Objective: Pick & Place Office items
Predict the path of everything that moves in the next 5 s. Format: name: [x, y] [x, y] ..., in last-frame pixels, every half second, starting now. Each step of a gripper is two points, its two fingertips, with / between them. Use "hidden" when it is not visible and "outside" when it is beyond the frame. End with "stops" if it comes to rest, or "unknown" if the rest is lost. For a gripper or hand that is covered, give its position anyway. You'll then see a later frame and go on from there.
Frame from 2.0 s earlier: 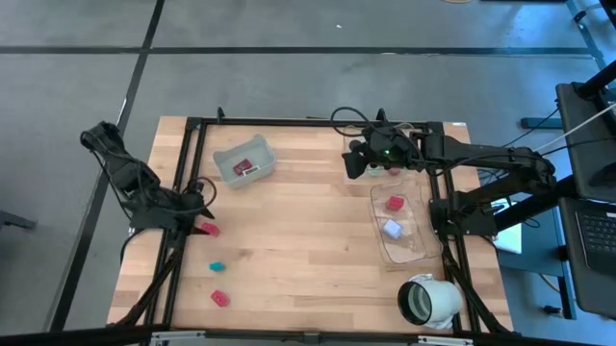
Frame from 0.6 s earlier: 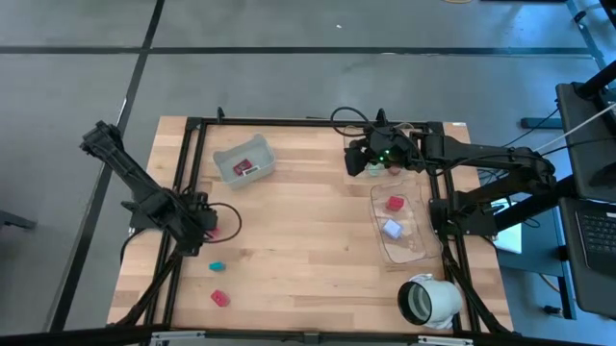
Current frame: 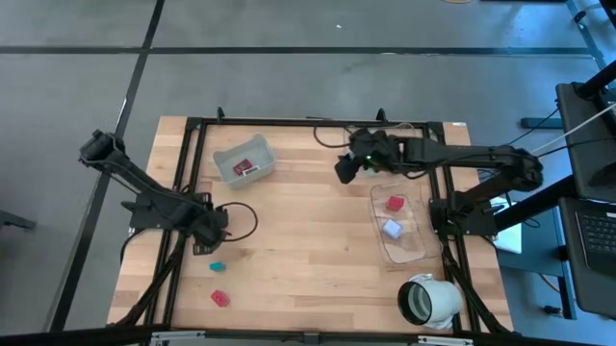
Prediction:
pink rectangular eraser: hidden hidden hidden [247, 208] [280, 201] [285, 205] [289, 210] [293, 209] [297, 206] [301, 203] [328, 203]
robot's left gripper: [211, 218]/[212, 234] [212, 219]/[211, 235] [214, 227]/[213, 234] [246, 203]/[248, 211] [276, 196]/[278, 206] [289, 203]/[290, 213] [286, 206]/[288, 216] [291, 204]/[292, 214] [294, 200]/[295, 210] [298, 197]/[298, 207] [296, 191]/[298, 210]
robot's right gripper: [339, 156]/[350, 148] [336, 161]/[347, 151] [336, 162]/[346, 153] [328, 167]/[338, 156] [305, 203]/[305, 185] [302, 210]/[301, 190] [304, 209]/[304, 190] [303, 215]/[302, 192] [301, 216]/[300, 189] [300, 210]/[300, 193] [300, 202]/[300, 192]

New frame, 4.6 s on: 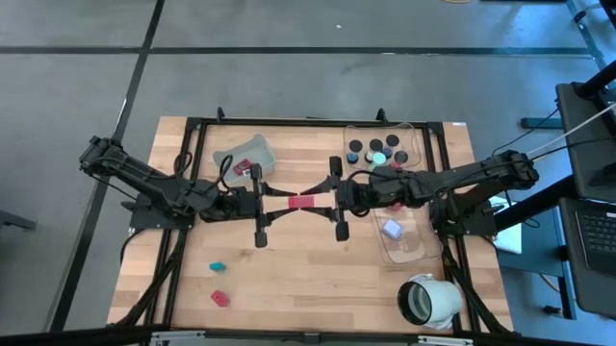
pink rectangular eraser: [301, 202] [335, 203] [369, 204] hidden [403, 222] [402, 223] [401, 223] [399, 224] [397, 221] stops
robot's left gripper: [298, 197]/[298, 207] [293, 186]/[297, 208] [257, 165]/[268, 184] [254, 170]/[264, 187] [252, 170]/[262, 188] [246, 170]/[257, 186] [246, 169]/[256, 185] [245, 168]/[256, 185] [250, 221]/[249, 239] [222, 246]/[222, 264] [215, 253]/[215, 271]
robot's right gripper: [300, 208]/[300, 194] [302, 200]/[302, 190] [362, 203]/[366, 197] [396, 221]/[402, 217] [403, 225]/[409, 220] [396, 224]/[402, 219] [398, 228]/[403, 223] [396, 228]/[404, 218] [391, 218]/[403, 205] [357, 197]/[370, 184] [350, 201]/[363, 189]

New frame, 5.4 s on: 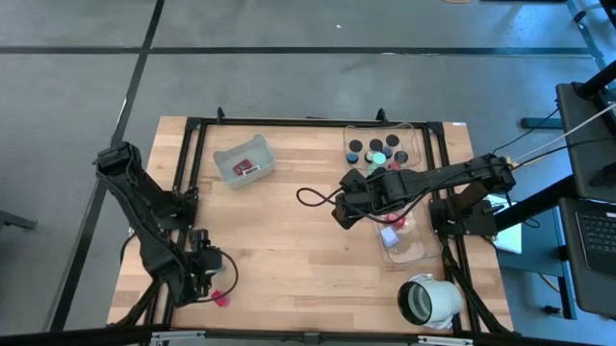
teal cap eraser: [217, 266] [217, 266] [217, 266] hidden [227, 241] hidden hidden hidden hidden hidden hidden
robot's left gripper: [216, 254]/[216, 272] [220, 253]/[220, 270] [221, 261]/[221, 268] [223, 258]/[223, 262] [240, 219]/[241, 222] [236, 161]/[238, 164] [237, 147]/[240, 149] [244, 155]/[246, 157] [245, 157]/[247, 159] [244, 156]/[249, 161] [247, 149]/[254, 156]

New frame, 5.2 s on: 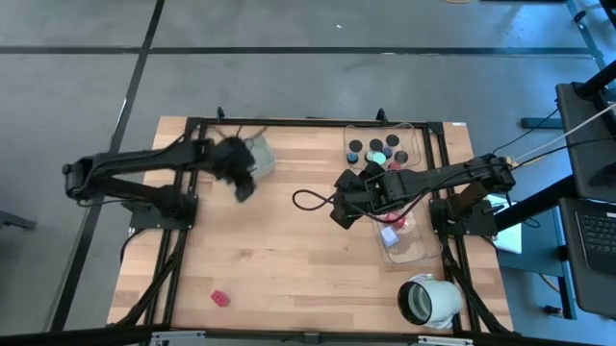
pink printed eraser: [219, 298] [219, 298] [219, 298] [219, 298] [219, 298] [219, 298] [219, 298] [238, 279] [260, 256] [275, 236] [285, 225]
robot's left gripper: [253, 178]/[257, 185] [241, 243]/[238, 251] [226, 278]/[221, 287] [222, 283]/[211, 298] [222, 288]/[210, 302] [227, 293]/[214, 306] [223, 296]/[216, 304] [237, 283]/[233, 290] [256, 231]/[258, 240] [278, 223]/[280, 234] [283, 222]/[284, 232]
robot's right gripper: [341, 198]/[352, 184] [340, 197]/[351, 183] [338, 197]/[350, 183] [332, 197]/[344, 185] [329, 202]/[341, 189] [329, 203]/[341, 190] [328, 203]/[340, 190] [326, 203]/[339, 190] [298, 222]/[302, 203] [285, 232]/[284, 210] [281, 230]/[281, 208]

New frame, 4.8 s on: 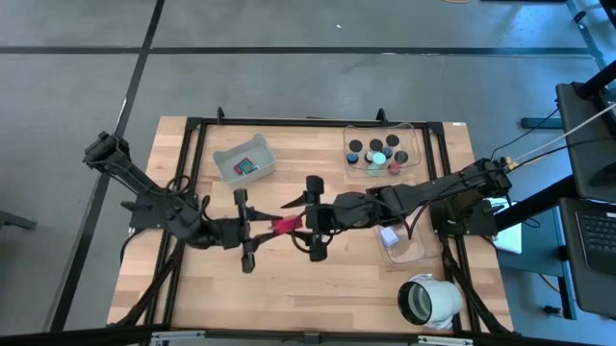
pink printed eraser: [285, 225] [284, 224] [286, 219] hidden hidden hidden hidden hidden [392, 217] stops
robot's left gripper: [283, 221]/[284, 231] [281, 221]/[282, 231] [279, 213]/[282, 228] [245, 170]/[258, 185] [239, 173]/[252, 188] stops
robot's right gripper: [282, 231]/[281, 208] [281, 228]/[281, 212] [282, 223]/[282, 213] [353, 181]/[359, 174] [393, 206]/[399, 202] [400, 221]/[407, 218] [401, 218]/[408, 215] [390, 219]/[397, 215] [391, 223]/[398, 220] [391, 224]/[399, 220] [389, 228]/[403, 220]

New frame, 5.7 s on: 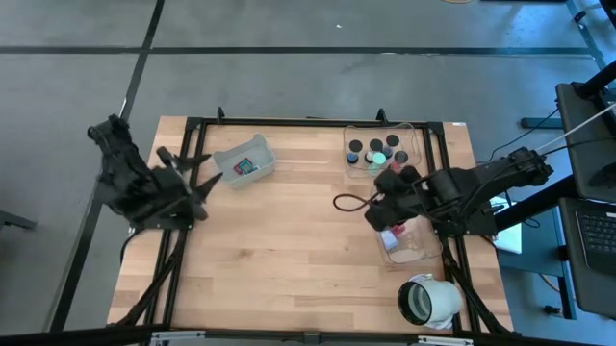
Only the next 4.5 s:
robot's left gripper: [213, 156]/[223, 172] [198, 142]/[205, 160] [196, 135]/[203, 151] [197, 136]/[203, 153] [197, 136]/[203, 153] [206, 155]/[208, 172] [225, 197]/[225, 212] [239, 217]/[233, 232] [250, 202]/[246, 217] [252, 195]/[249, 210]
robot's right gripper: [369, 203]/[381, 189] [382, 175]/[397, 162] [381, 183]/[392, 172] [373, 197]/[378, 183] [376, 199]/[379, 185] [377, 203]/[379, 188] [377, 196]/[381, 182] stops

